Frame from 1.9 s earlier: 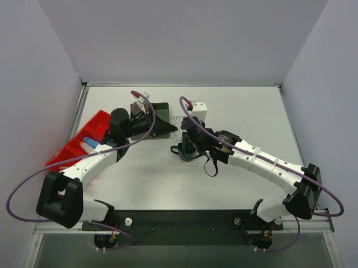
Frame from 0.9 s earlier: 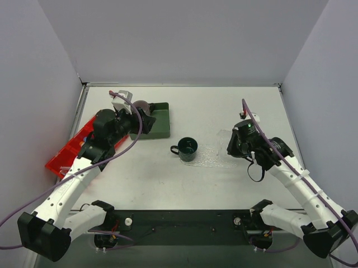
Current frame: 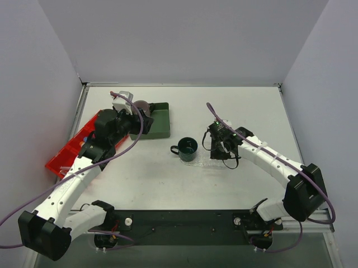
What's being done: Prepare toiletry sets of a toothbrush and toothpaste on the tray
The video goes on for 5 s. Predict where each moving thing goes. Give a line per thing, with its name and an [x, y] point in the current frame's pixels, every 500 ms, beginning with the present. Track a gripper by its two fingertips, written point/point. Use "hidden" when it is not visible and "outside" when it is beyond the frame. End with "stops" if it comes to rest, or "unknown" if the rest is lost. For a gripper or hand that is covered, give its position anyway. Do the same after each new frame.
robot's left gripper: [139, 116]/[153, 119] [139, 117]/[153, 119] [139, 117]/[153, 119] [139, 117]/[154, 119] [139, 117]/[154, 119] [139, 117]/[154, 120] [139, 117]/[154, 120] [140, 118]/[154, 120] [139, 118]/[154, 120] [134, 120]/[149, 120] [130, 115]/[141, 114]
robot's right gripper: [213, 158]/[217, 158] [211, 156]/[215, 156] [210, 155]/[213, 155] [209, 155]/[213, 156] [209, 156]/[212, 156] [209, 155]/[213, 156] [208, 154]/[216, 155] [209, 151]/[217, 152] [211, 143]/[219, 144] [221, 144]/[230, 145] [236, 148]/[245, 149]

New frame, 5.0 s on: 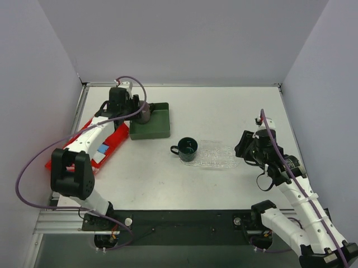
mauve mug: [142, 112] [143, 112] [143, 112] [144, 112] [146, 112] [148, 114] [147, 115] [166, 117] [178, 126] [182, 130] [184, 133]
robot's left gripper: [130, 114]/[141, 113] [128, 110]/[138, 109] [129, 110]/[137, 110] [133, 111]/[137, 111] [135, 111]/[139, 111] [137, 113]/[139, 113] [137, 113]/[138, 113] [156, 106]/[157, 106] [171, 124]/[173, 125] [173, 124]/[174, 125] [175, 127]/[176, 128]
robot's right gripper: [236, 148]/[245, 150] [238, 151]/[248, 152] [238, 151]/[248, 152] [238, 152]/[248, 153] [238, 152]/[248, 153] [238, 152]/[248, 154] [238, 151]/[248, 152] [227, 141]/[237, 142] [197, 133]/[209, 131] [190, 129]/[201, 128] [187, 129]/[197, 128]

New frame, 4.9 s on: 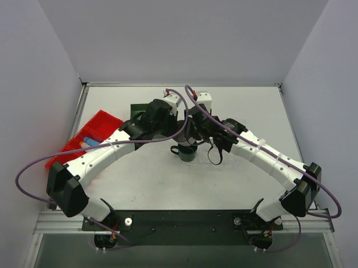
mauve mug: [184, 132] [186, 134] [205, 136] [225, 138] [240, 145] [239, 153] [237, 154] [235, 155] [233, 154] stops
robot's left gripper: [175, 127]/[177, 128] [175, 125]/[177, 126] [176, 124]/[183, 126] [168, 110]/[180, 115] [156, 105]/[168, 108] [151, 104]/[164, 107] [147, 103]/[160, 106] stops
robot's right gripper: [186, 129]/[197, 127] [191, 128]/[193, 128] [194, 130]/[197, 130] [216, 125]/[219, 125] [250, 145]/[252, 145] [246, 150]/[249, 150] [242, 151]/[245, 151] [240, 152]/[243, 151] [239, 150]/[241, 150] [238, 149]/[242, 148] [241, 146]/[248, 145]

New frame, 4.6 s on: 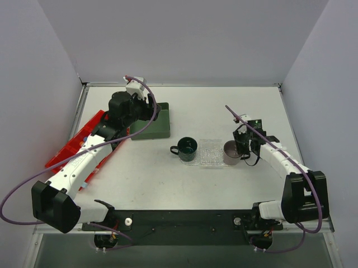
robot's right gripper: [238, 149]/[244, 147] [243, 143]/[251, 142] [245, 147]/[253, 150] [241, 153]/[249, 156] [241, 154]/[246, 156] [242, 154]/[244, 155] [242, 153]/[244, 153] [242, 151]/[244, 152] [240, 150]/[242, 150] [240, 150]/[242, 150] [238, 150]/[245, 151]

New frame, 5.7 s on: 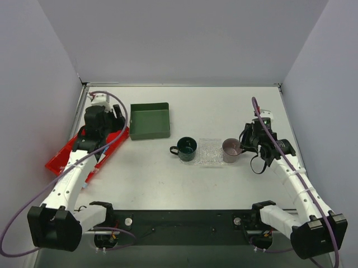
robot's left gripper: [110, 120]/[124, 118] [86, 147]/[97, 141] [86, 155]/[96, 149] [89, 156]/[99, 150] [91, 155]/[100, 149] [94, 151]/[95, 151] [91, 152]/[94, 150] [89, 156]/[96, 151] [93, 153]/[94, 153] [92, 154]/[92, 154] [87, 147]/[87, 147]

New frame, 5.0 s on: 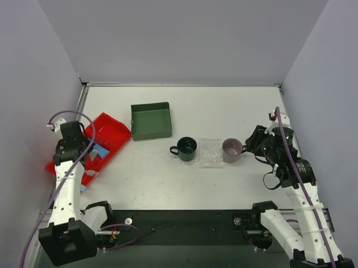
white toothpaste tube with orange cap: [87, 149] [114, 137] [143, 135] [152, 136] [154, 137] [159, 143] [180, 174] [203, 209] [203, 209] [203, 208] [203, 204]
robot's left gripper: [87, 146]/[87, 146] [114, 134]/[114, 134] [147, 140]/[147, 140] [155, 142]/[155, 142] [156, 143]/[156, 143] [157, 144]/[157, 144] [144, 153]/[157, 145] [131, 149]/[150, 147] [125, 143]/[144, 142] stops
robot's right gripper: [247, 141]/[255, 142] [215, 144]/[222, 143] [168, 156]/[176, 153] [158, 155]/[166, 153] [161, 154]/[165, 152] [163, 154]/[165, 153] [167, 156]/[168, 155] [177, 167]/[180, 165] [191, 195]/[201, 188] [192, 203]/[202, 195] [197, 202]/[200, 199]

